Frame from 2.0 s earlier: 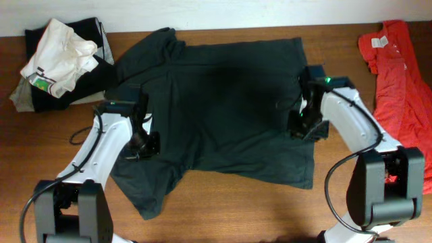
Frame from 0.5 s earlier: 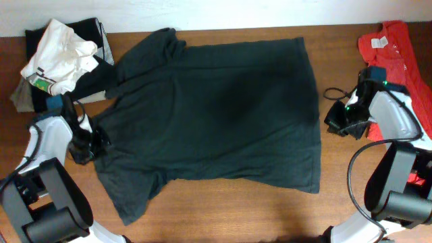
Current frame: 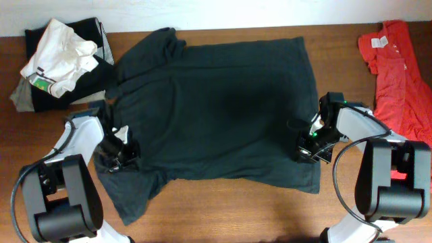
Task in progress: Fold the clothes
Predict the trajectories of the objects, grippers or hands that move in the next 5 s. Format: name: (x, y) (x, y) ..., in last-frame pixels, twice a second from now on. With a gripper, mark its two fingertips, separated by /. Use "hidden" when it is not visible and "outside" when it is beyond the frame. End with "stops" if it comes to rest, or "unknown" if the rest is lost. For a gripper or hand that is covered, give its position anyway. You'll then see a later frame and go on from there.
dark green T-shirt: (208, 117) (210, 118) (211, 118) (211, 118) (211, 118) (211, 118) (211, 118) (211, 118) (211, 118) (212, 114) (214, 97)
robot's left gripper: (137, 167)/(137, 167) (119, 176)/(119, 176) (82, 152)/(103, 135) (109, 192)/(140, 171) (129, 222)/(150, 201) (140, 219)/(151, 209) (145, 214)/(145, 214) (145, 213)/(145, 213) (145, 212)/(145, 212) (140, 193)/(140, 193) (126, 137)/(126, 137)
robot's right gripper: (297, 161)/(297, 161) (310, 161)/(310, 161) (332, 113)/(343, 121) (297, 99)/(324, 112) (297, 99)/(324, 113) (298, 104)/(326, 117) (338, 128)/(365, 152) (314, 179)/(334, 207) (318, 180)/(330, 203) (326, 178)/(327, 179) (316, 136)/(316, 136)

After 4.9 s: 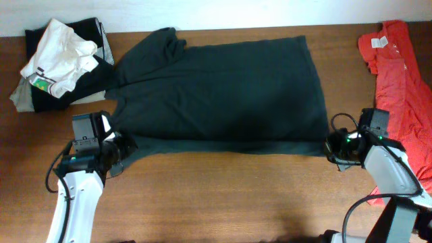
dark green T-shirt: (215, 99) (211, 92) (211, 91) (211, 90) (211, 89) (204, 92) stops
robot's left gripper: (128, 143)/(128, 143) (127, 115)/(127, 115) (123, 104)/(123, 104) (102, 105)/(127, 92) (136, 132)/(136, 132) (99, 148)/(99, 148) (107, 123)/(107, 123) (122, 120)/(122, 120) (122, 120)/(122, 120) (128, 114)/(128, 114) (180, 124)/(181, 124)
robot's right gripper: (323, 149)/(323, 149) (320, 114)/(320, 115) (317, 105)/(317, 105) (316, 76)/(337, 90) (295, 116)/(296, 116) (307, 110)/(310, 111) (302, 97)/(319, 104) (303, 104)/(309, 106) (306, 90)/(307, 90) (289, 77)/(314, 88) (237, 100)/(259, 108)

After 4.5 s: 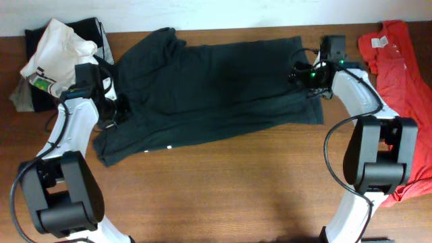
dark green T-shirt: (201, 92) (201, 92) (201, 92) (201, 92) (201, 92) (201, 92) (204, 92) (217, 94) (217, 94) (214, 97) (210, 100)
robot's left gripper: (128, 114)/(128, 114) (180, 124)/(181, 124) (177, 124)/(179, 123) (177, 123)/(179, 123) (176, 123)/(178, 123) (176, 123)/(178, 123) (176, 122)/(178, 122) (147, 116)/(147, 116) (155, 134)/(155, 134) (132, 137)/(132, 137) (99, 133)/(99, 133)
robot's right gripper: (289, 77)/(314, 88) (237, 100)/(259, 108) (248, 101)/(261, 107) (256, 90)/(257, 90) (250, 98)/(272, 105) (252, 101)/(265, 106) (254, 89)/(258, 90) (302, 85)/(328, 99) (309, 112)/(310, 112) (309, 121)/(309, 121) (312, 127)/(312, 127)

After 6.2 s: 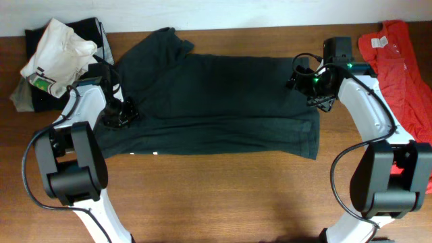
robot's left gripper: (128, 123)/(139, 117) (134, 121)/(134, 121) (145, 99)/(145, 99) (139, 77)/(155, 71) (174, 30)/(191, 33) (177, 44)/(192, 47) (184, 48)/(185, 48) (183, 45)/(183, 45) (182, 56)/(182, 56) stops
robot's right gripper: (287, 85)/(312, 101) (287, 85)/(312, 101) (287, 84)/(312, 100) (287, 85)/(312, 101) (286, 88)/(310, 104) (281, 87)/(305, 102) (282, 88)/(306, 102) (298, 40)/(321, 45) (294, 50)/(314, 52) (296, 60)/(310, 62) (310, 66)/(310, 67)

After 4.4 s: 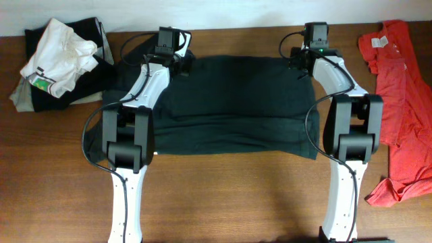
dark green T-shirt: (203, 103) (203, 105) (203, 111) (200, 124) (199, 128) stops
robot's left gripper: (182, 57)/(182, 57) (181, 61)/(181, 61) (177, 70)/(177, 70) (162, 99)/(162, 99) (156, 120)/(157, 120) (150, 113)/(168, 114) (184, 99)/(202, 101) (179, 104)/(192, 107) (182, 103)/(182, 103) (163, 111)/(163, 111) (125, 126)/(125, 126)
robot's right gripper: (296, 58)/(312, 60) (308, 64)/(308, 64) (319, 72)/(319, 72) (319, 92)/(319, 93) (315, 106)/(316, 106) (287, 91)/(317, 98) (275, 96)/(302, 105) stops

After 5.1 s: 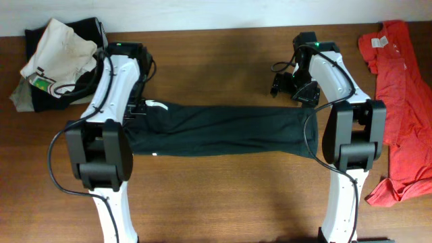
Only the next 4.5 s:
dark green T-shirt: (198, 130) (196, 130) (196, 130) (196, 130) (194, 130) (193, 130) (192, 130) (192, 130) (195, 130) (228, 128)
robot's left gripper: (121, 127)/(121, 127) (98, 142)/(98, 142) (86, 144)/(108, 142) (121, 135)/(123, 134) (123, 135)/(123, 135) (84, 146)/(84, 146) (66, 131)/(94, 110) (68, 132)/(96, 111) (68, 132)/(96, 111) (73, 137)/(100, 117)
robot's right gripper: (275, 96)/(302, 105) (275, 97)/(302, 106) (275, 97)/(302, 106) (285, 105)/(288, 106) (288, 126)/(288, 127) (305, 112)/(305, 112) (333, 97)/(360, 112) (308, 122)/(331, 137) (289, 137)/(290, 137) (341, 115)/(341, 115)

